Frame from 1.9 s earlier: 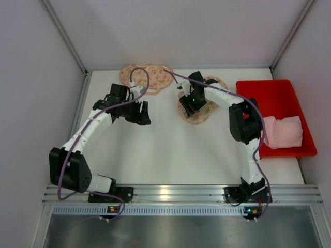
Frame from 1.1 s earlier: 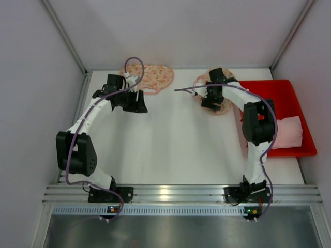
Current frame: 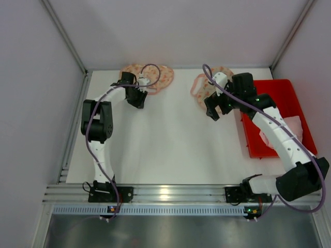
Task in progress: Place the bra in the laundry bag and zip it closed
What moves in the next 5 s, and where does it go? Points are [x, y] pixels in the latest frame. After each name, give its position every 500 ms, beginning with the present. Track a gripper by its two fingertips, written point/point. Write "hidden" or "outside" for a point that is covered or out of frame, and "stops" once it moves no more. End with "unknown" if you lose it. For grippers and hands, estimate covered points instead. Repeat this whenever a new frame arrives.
floral mesh laundry bag: [147, 78] [147, 78] [147, 78] [155, 106] [161, 131] [162, 139] [162, 139] [162, 139] [182, 136] [192, 134] [177, 135]
robot's left gripper: [139, 105]/[143, 108] [143, 94]/[149, 96] [145, 91]/[150, 92] [148, 117]/[152, 117] [184, 139]/[189, 140] [179, 137]/[186, 140] [183, 144]/[189, 149] [189, 144]/[190, 144] [197, 122]/[197, 122] [150, 114]/[150, 114] [122, 127]/[124, 127]
robot's right gripper: [207, 113]/[221, 101] [207, 119]/[221, 109] [206, 121]/[220, 111] [207, 122]/[221, 112] [212, 122]/[227, 113] [218, 111]/[233, 106] [231, 101]/[245, 102] [234, 104]/[248, 105] [234, 106]/[247, 107] [223, 116]/[234, 117] [209, 128]/[220, 126]

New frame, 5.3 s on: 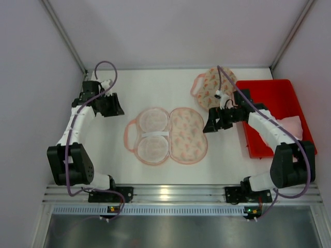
floral mesh laundry bag: [168, 136] [166, 135] [165, 125] [167, 122] stops
pink bra: [281, 132] [281, 132] [281, 132] [281, 132] [281, 132] [281, 132] [280, 132] [279, 131] [277, 128] [260, 96] [226, 99]
robot's left gripper: [119, 114]/[124, 114] [147, 132]/[151, 132] [147, 125]/[151, 124] [143, 113]/[150, 112] [139, 107]/[147, 108] [140, 109]/[148, 110] [141, 108]/[149, 109] [141, 109]/[149, 110] [138, 108]/[148, 110] [134, 92]/[147, 97] [132, 79]/[145, 90]
robot's right gripper: [203, 131]/[214, 129] [191, 137]/[201, 134] [185, 121]/[195, 117] [193, 116]/[204, 113] [249, 105]/[262, 102] [270, 127]/[275, 127] [267, 131]/[272, 131] [266, 131]/[267, 131] [270, 116]/[270, 116] [268, 83]/[268, 83] [223, 79]/[223, 79]

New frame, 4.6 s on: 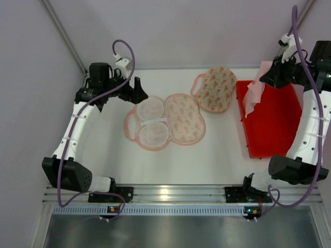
pink bra: [256, 89] [218, 101] [187, 111] [179, 120] [177, 122] [175, 123] [170, 124] [154, 115] [143, 122] [128, 115] [126, 132]
robot's left gripper: [134, 90]/[147, 96] [131, 78]/[144, 90] [133, 79]/[144, 98] [153, 98]/[156, 119] [175, 111]/[172, 126] [176, 111]/[175, 116] [169, 107]/[169, 107] [141, 81]/[141, 81] [134, 89]/[134, 89] [109, 82]/[109, 82] [121, 88]/[121, 88]
robot's right gripper: [260, 79]/[260, 79] [217, 80]/[217, 80] [191, 98]/[191, 98] [180, 105]/[180, 105] [176, 107]/[176, 107] [174, 109]/[174, 109] [171, 110]/[168, 106] [176, 104]/[180, 96] [178, 115]/[183, 108] [181, 115]/[186, 107] [182, 117]/[187, 108]

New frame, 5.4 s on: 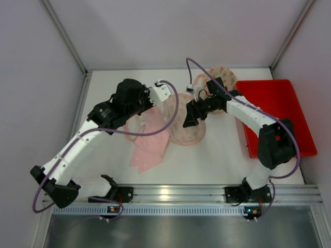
floral mesh laundry bag: [167, 122] [167, 122] [167, 122] [167, 122] [167, 126] [168, 131] [169, 136] stops
pink bra: [152, 139] [153, 134] [154, 131] [155, 131] [155, 133] [155, 136] [156, 139] [156, 139] [156, 139] [155, 140] [159, 137]
robot's left gripper: [146, 98]/[146, 98] [143, 92]/[143, 92] [141, 91]/[142, 92] [135, 93]/[141, 98] [131, 106]/[137, 109] [136, 114]/[139, 114] [134, 117]/[139, 118] [133, 106]/[138, 107] [125, 105]/[131, 105] [124, 105]/[129, 105] [122, 104]/[128, 105]
robot's right gripper: [183, 126]/[189, 120] [186, 132]/[194, 127] [188, 136]/[195, 132] [190, 135]/[194, 133] [186, 122]/[189, 120] [185, 128]/[188, 126] [189, 142]/[192, 140] [177, 105]/[185, 98] [168, 115]/[176, 108] [168, 117]/[170, 115] [166, 102]/[166, 102]

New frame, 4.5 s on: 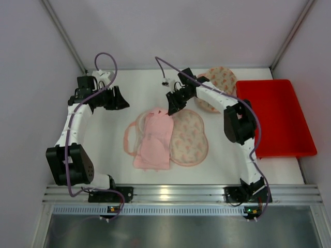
pink bra: [155, 140] [159, 137] [162, 129] [163, 131] [165, 133] [167, 130] [170, 124] [162, 126] [153, 131] [156, 138] [158, 140]
robot's left gripper: [123, 105]/[129, 105] [121, 105]/[128, 105] [129, 123]/[135, 127] [151, 143]/[154, 153] [153, 155]/[155, 162] [155, 157]/[155, 157] [154, 138]/[154, 138] [135, 114]/[135, 114] [144, 102]/[144, 102] [153, 102]/[153, 102] [157, 98]/[158, 98]
robot's right gripper: [168, 115]/[169, 114] [166, 101]/[166, 101] [165, 92]/[165, 92] [167, 93]/[167, 93] [168, 95]/[168, 95] [170, 96]/[170, 96] [177, 92]/[177, 92] [179, 122]/[179, 122] [157, 147]/[162, 143] [179, 121]/[188, 113] [188, 139]/[195, 137]

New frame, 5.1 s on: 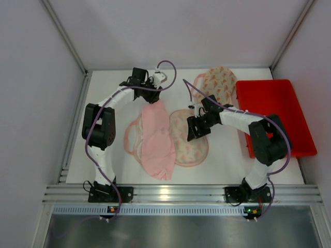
robot's left gripper: [156, 97]/[158, 100] [148, 106]/[153, 119] [167, 165]/[164, 176] [164, 172]/[161, 179] [157, 175]/[157, 176] [148, 179]/[148, 179] [158, 171]/[155, 178] [154, 175]/[153, 178] [153, 176]/[153, 176] [159, 170]/[159, 170] [159, 171]/[158, 178]

